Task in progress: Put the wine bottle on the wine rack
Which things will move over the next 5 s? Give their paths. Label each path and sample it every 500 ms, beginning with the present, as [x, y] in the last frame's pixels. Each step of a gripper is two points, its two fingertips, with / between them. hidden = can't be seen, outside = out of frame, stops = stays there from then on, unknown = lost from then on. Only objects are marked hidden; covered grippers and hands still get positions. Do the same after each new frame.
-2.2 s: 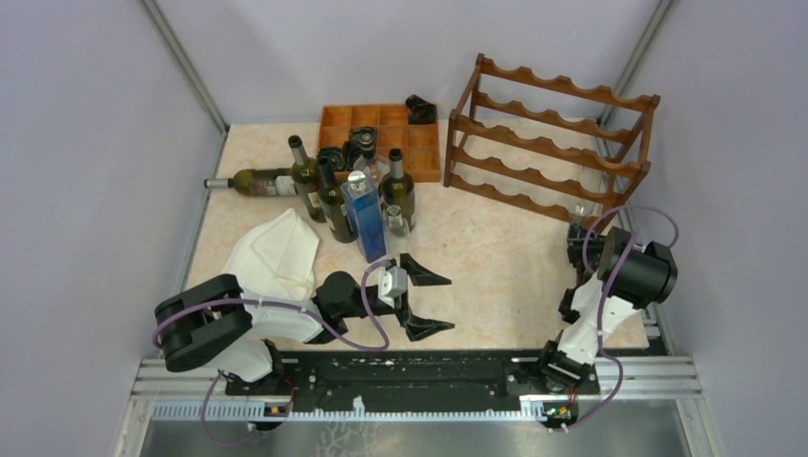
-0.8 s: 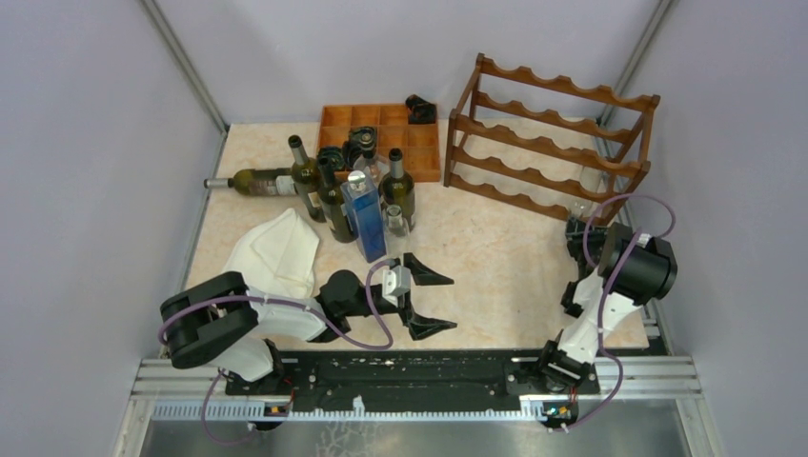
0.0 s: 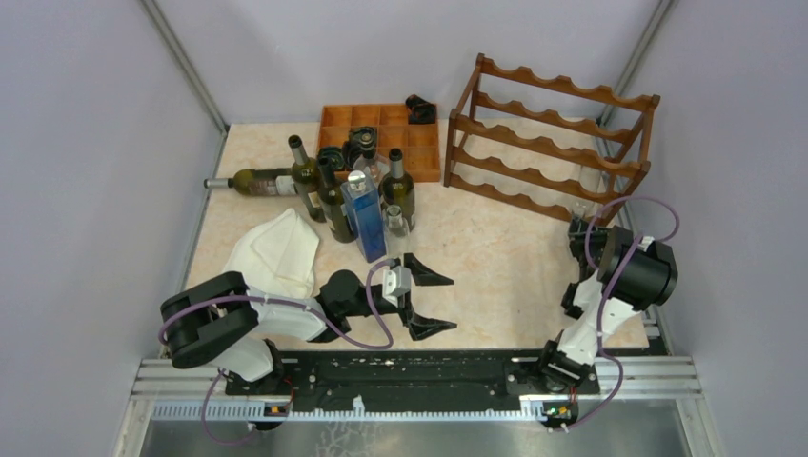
clear glass bottle: [586, 187] [574, 183] [566, 184] [567, 191] [580, 193] [587, 190] stops

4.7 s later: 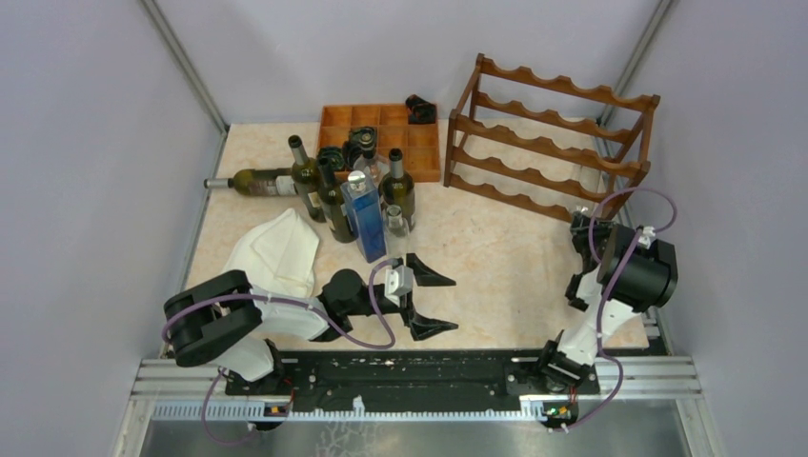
robot's right gripper: [577, 214]/[580, 221] [576, 214]/[578, 221] [577, 214]/[578, 220] [577, 217]/[579, 223] [579, 214]/[580, 221] [581, 210]/[582, 217] [584, 204]/[585, 211] [581, 203]/[583, 210] [583, 198]/[585, 205] stops

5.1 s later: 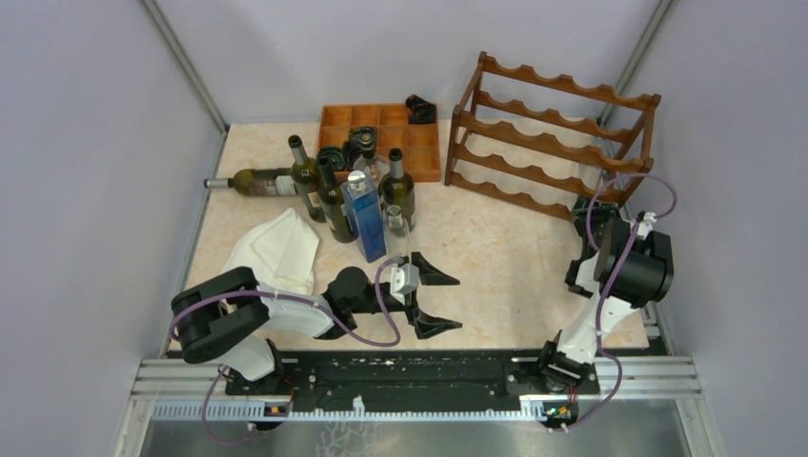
robot's left gripper: [460, 284]/[462, 324] [460, 285]/[462, 325] [461, 285]/[462, 325] [461, 285]/[462, 325] [461, 285]/[462, 325] [461, 285]/[462, 325] [461, 285]/[462, 325] [473, 289]/[471, 330] [475, 264]/[493, 301] [421, 221]/[455, 249] [374, 206]/[410, 220]
robot's right gripper: [581, 195]/[586, 207] [581, 195]/[589, 208] [582, 216]/[584, 219] [576, 232]/[577, 232] [580, 224]/[581, 224] [582, 217]/[583, 218] [574, 218]/[575, 219] [537, 204]/[548, 211] [462, 245]/[476, 243] [463, 254]/[478, 257] [463, 250]/[475, 255]

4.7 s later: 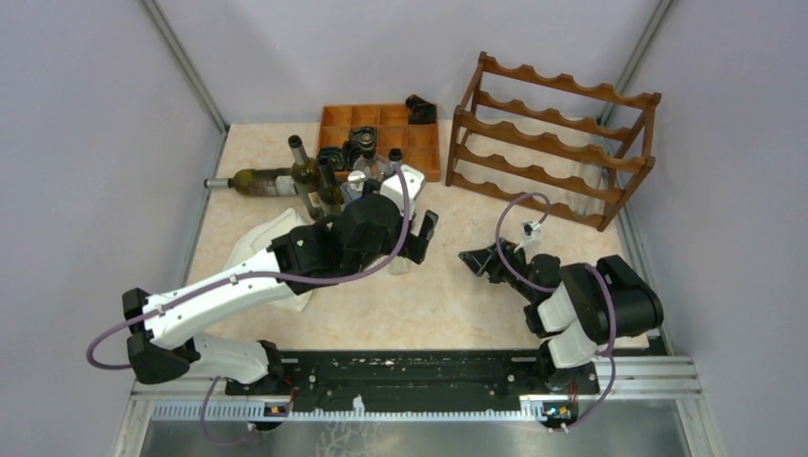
clear glass bottle: [398, 241] [398, 241] [398, 241] [405, 247] [420, 256] [434, 253] [450, 247] [466, 243] [477, 250] [488, 257] [498, 265]
robot's left gripper: [394, 210]/[431, 231] [379, 205]/[412, 217] [387, 207]/[414, 216] [403, 213]/[415, 219] [444, 243]/[449, 258] [443, 243]/[449, 256] [452, 228]/[460, 240] [462, 237]/[471, 250] [473, 251]/[480, 264] [468, 259]/[482, 299] [450, 291]/[461, 329]
robot's right gripper: [460, 253]/[473, 256] [462, 249]/[475, 255] [462, 249]/[475, 256] [463, 246]/[476, 250] [494, 210]/[524, 208] [488, 233]/[513, 242] [495, 232]/[494, 257] [495, 228]/[483, 257] [490, 229]/[479, 254] [492, 233]/[486, 250] [493, 245]/[501, 253]

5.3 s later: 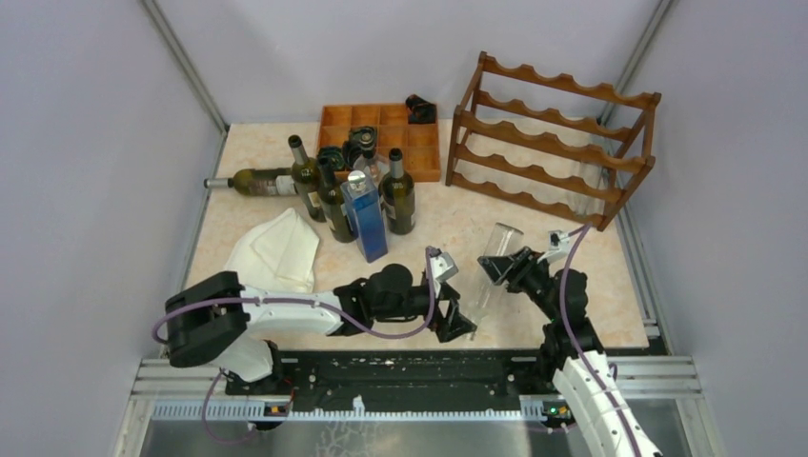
clear glass bottle: [492, 274] [485, 277] [481, 277] [480, 278] [482, 277] [479, 269] [478, 255] [475, 231] [476, 205] stops
robot's left gripper: [461, 298]/[476, 326] [470, 298]/[483, 310] [482, 298]/[489, 308] [488, 298]/[490, 306] [487, 298]/[489, 307] [484, 289]/[488, 298] [480, 274]/[488, 284] [477, 249]/[487, 259] [484, 222]/[493, 231] stops
robot's right gripper: [481, 258]/[493, 261] [473, 261]/[483, 258] [470, 260]/[479, 255] [469, 260]/[475, 254] [468, 260]/[482, 247] [473, 262]/[492, 246] [477, 277]/[498, 257] [476, 281]/[498, 262] [474, 280]/[494, 264] [471, 269]/[484, 260] [471, 262]/[480, 256]

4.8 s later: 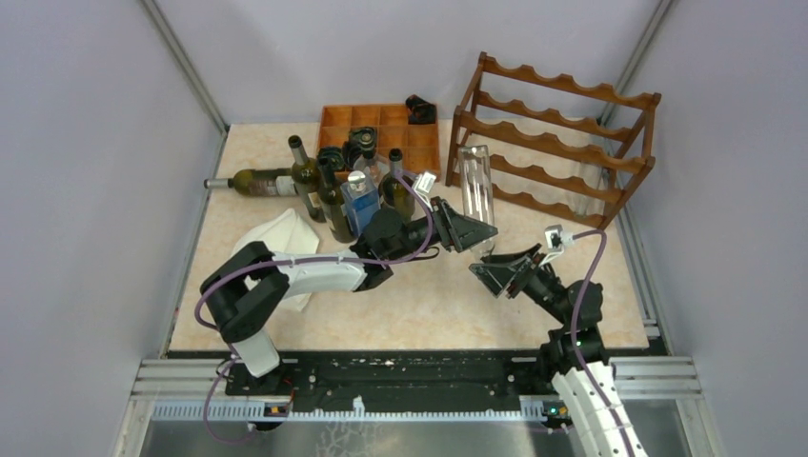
clear glass bottle: [477, 202] [477, 201] [482, 203] [489, 217] [496, 230] [510, 244] [525, 239] [532, 231] [535, 227] [537, 222] [540, 217]
robot's left gripper: [488, 225]/[496, 229] [489, 224]/[497, 227] [483, 217]/[495, 222] [463, 226]/[478, 236] [462, 255]/[470, 289] [453, 280]/[455, 321] [440, 298]/[440, 338] [428, 307]/[431, 344] stops
robot's right gripper: [471, 263]/[481, 256] [474, 258]/[477, 255] [476, 260]/[478, 258] [484, 256]/[488, 256] [488, 269]/[493, 272] [497, 284]/[503, 288] [512, 272]/[519, 277] [516, 269]/[523, 274] [519, 261]/[526, 266] [523, 255]/[529, 260] [525, 250]/[532, 256]

